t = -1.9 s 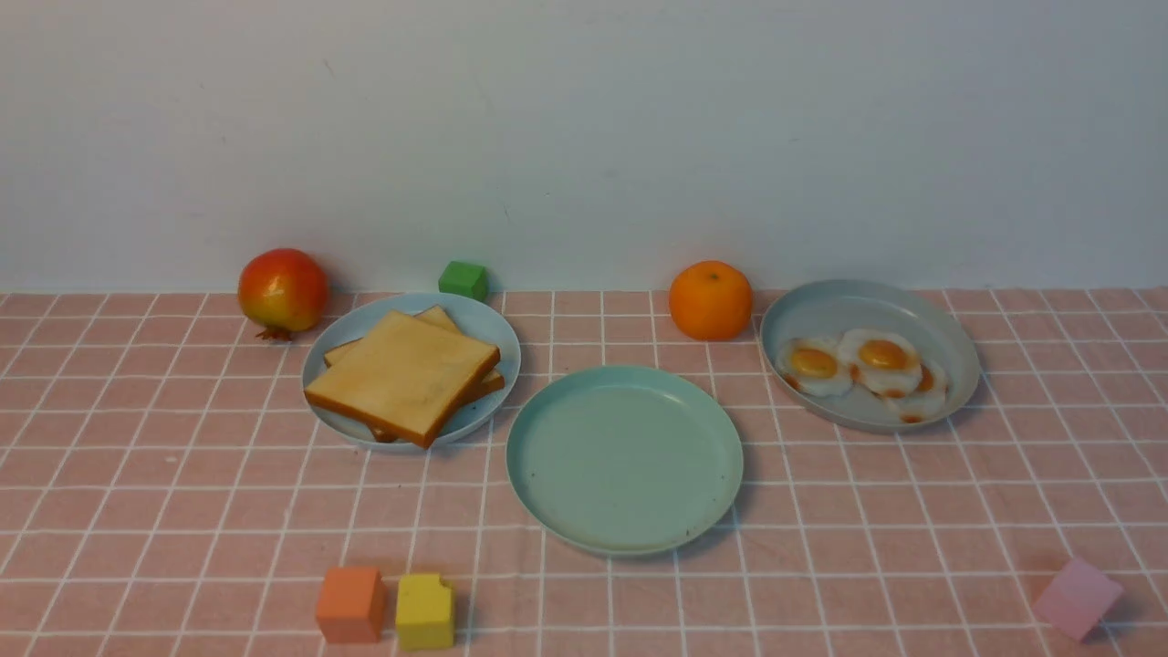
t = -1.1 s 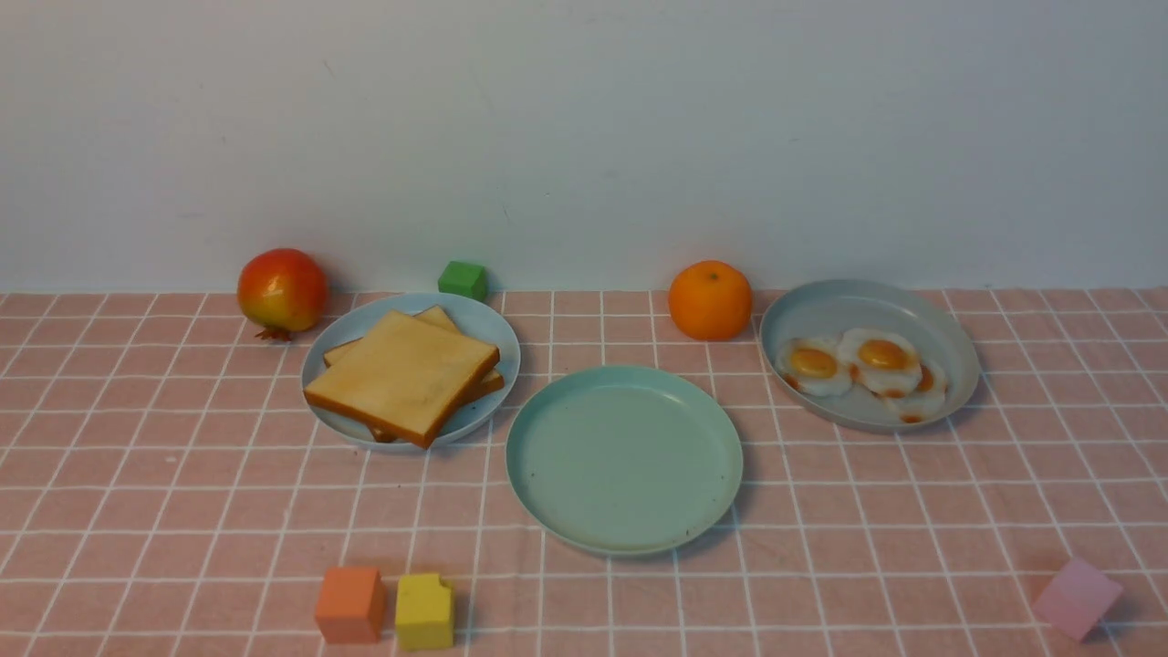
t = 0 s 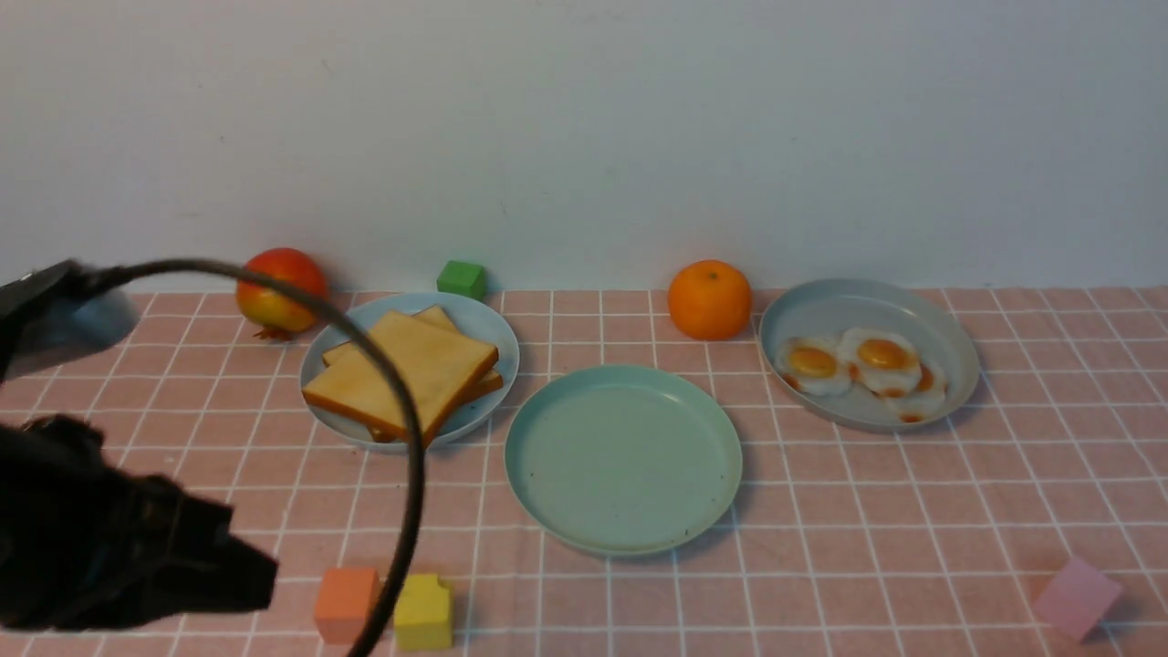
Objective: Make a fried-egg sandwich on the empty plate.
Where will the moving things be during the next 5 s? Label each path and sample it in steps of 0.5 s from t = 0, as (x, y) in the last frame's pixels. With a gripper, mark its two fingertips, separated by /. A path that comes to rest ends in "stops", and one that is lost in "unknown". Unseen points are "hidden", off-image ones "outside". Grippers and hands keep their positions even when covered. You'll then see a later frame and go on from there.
slice of toast: (402, 376) (402, 376) (402, 376) (402, 376) (397, 376) (396, 376) (395, 374) (394, 374) (414, 317) (487, 333) (588, 424)
robot's left gripper: (242, 599)/(244, 599) (445, 511)/(447, 512) (473, 395)/(475, 395) (442, 370)/(486, 385) (429, 360)/(473, 379) (418, 366)/(473, 391) (423, 376)/(464, 396) (428, 381)/(463, 397) (441, 358)/(444, 360) (668, 426)/(671, 429) (678, 445)/(692, 458)

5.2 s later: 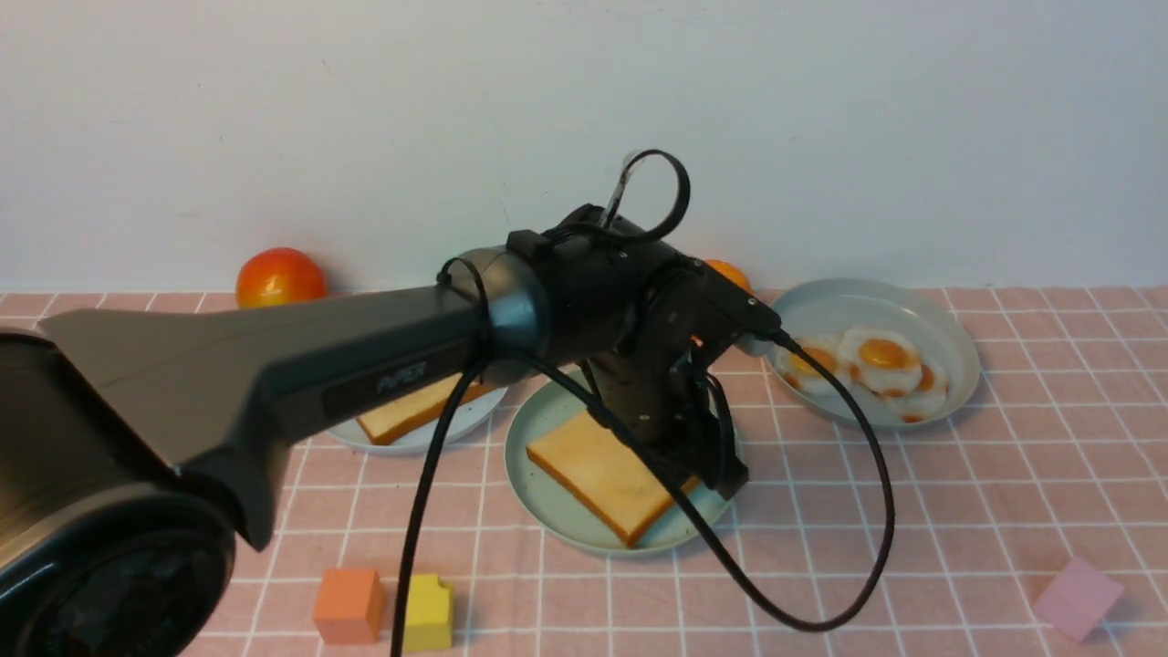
robot's left gripper: (655, 442)/(694, 477) (657, 205)/(660, 206) (349, 552)/(351, 554) (284, 573)/(285, 575) (283, 577)/(284, 578) (286, 593)/(288, 595) (285, 620)/(286, 622) (237, 598)/(239, 600) (170, 562)/(173, 563) stops
robot's right gripper: outside (1157, 506)/outside (979, 415)/(1012, 400) (896, 381)/(928, 344) (860, 413)/(904, 356) (873, 394)/(892, 368) (879, 364)/(887, 352) (845, 273)/(856, 260) (652, 429)/(659, 414) (630, 443)/(635, 428) (629, 479)/(650, 427)

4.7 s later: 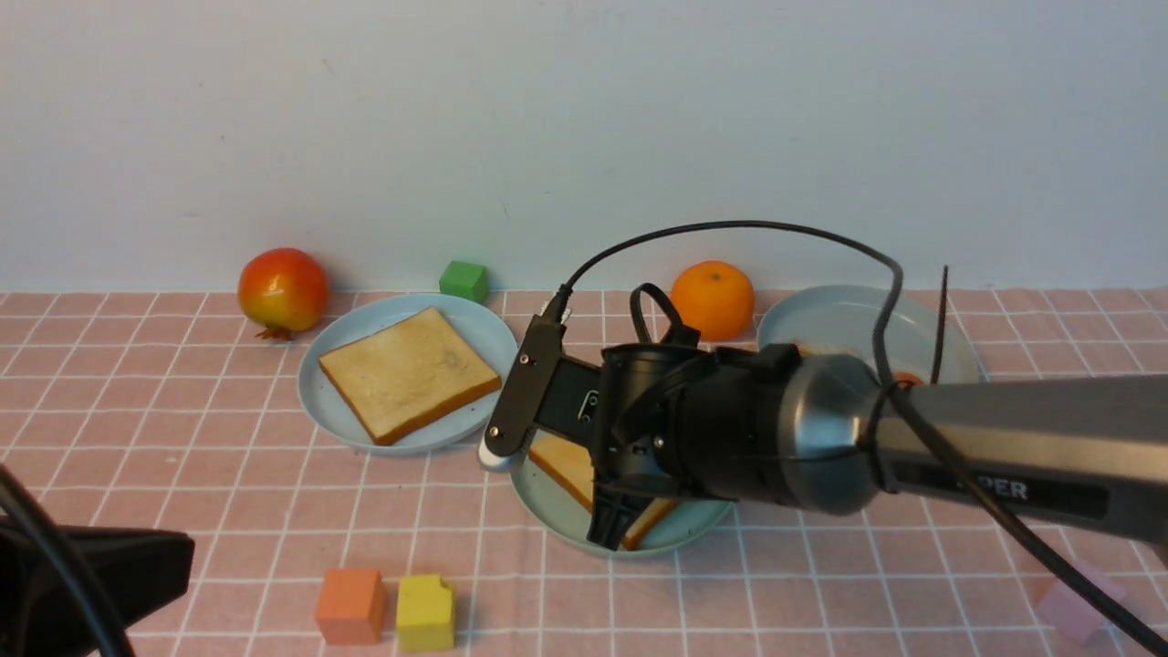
slice of toast: (409, 374) (409, 374) (409, 374) (409, 374) (409, 374) (407, 373) (401, 367) (492, 383) (616, 411) (614, 429) (626, 439)
robot's left gripper: (173, 563)/(176, 564) (175, 565)/(177, 566) (334, 567)/(336, 567) (413, 411)/(415, 411) (424, 373)/(456, 388) (401, 388)/(442, 425) (408, 396)/(423, 413) (441, 287)/(445, 291) (636, 437)/(641, 442) (635, 454)/(639, 459) (675, 469)/(679, 475)
robot's right gripper: (631, 444)/(636, 429) (606, 486)/(650, 405) (849, 416)/(883, 386) (1092, 562)/(1092, 562) outside outside outside outside outside outside outside

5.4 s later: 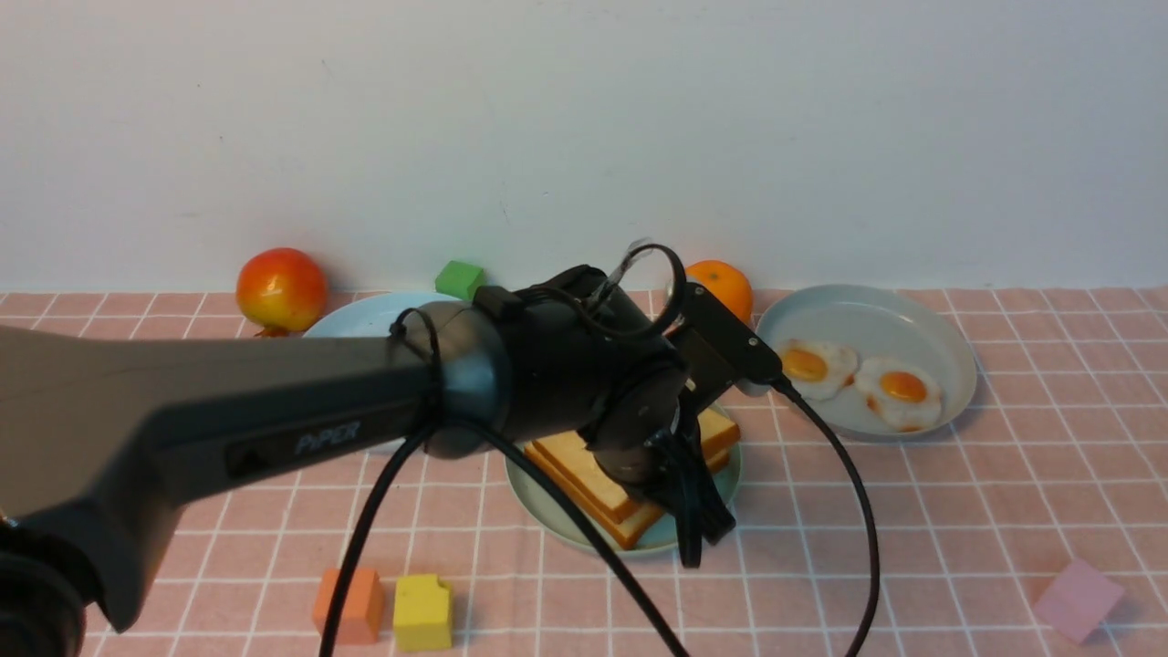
robot's left gripper: (661, 474)/(666, 479) (652, 465)/(678, 492) (666, 355)/(690, 368) (435, 439)/(437, 440) (276, 627)/(278, 628) outside outside outside outside outside outside

